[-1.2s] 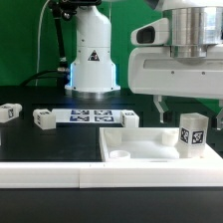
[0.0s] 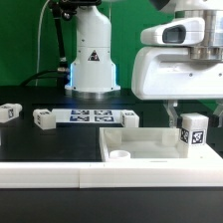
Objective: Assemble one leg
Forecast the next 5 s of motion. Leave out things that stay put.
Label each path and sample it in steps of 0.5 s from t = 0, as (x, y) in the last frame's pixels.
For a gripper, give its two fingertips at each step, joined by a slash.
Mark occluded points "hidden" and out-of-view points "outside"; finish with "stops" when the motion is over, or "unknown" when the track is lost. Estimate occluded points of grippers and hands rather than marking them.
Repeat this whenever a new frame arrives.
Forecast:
white table leg with tags: (193, 137) (193, 137) (193, 137) (193, 137) (193, 137) (193, 137) (193, 137) (193, 137) (190, 137) (182, 137) (177, 136)
white square tabletop: (150, 148) (150, 148) (150, 148) (150, 148) (150, 148) (150, 148) (150, 148) (150, 148) (148, 148) (144, 146) (140, 145)
gripper: (177, 127)/(213, 126) (186, 127)/(203, 127) (184, 125)/(203, 128) (187, 125)/(200, 129) (184, 123)/(207, 131) (176, 124)/(216, 130) (173, 128)/(215, 131) (169, 129)/(208, 129) (180, 129)/(197, 129) (178, 129)/(197, 131) (166, 128)/(183, 131)

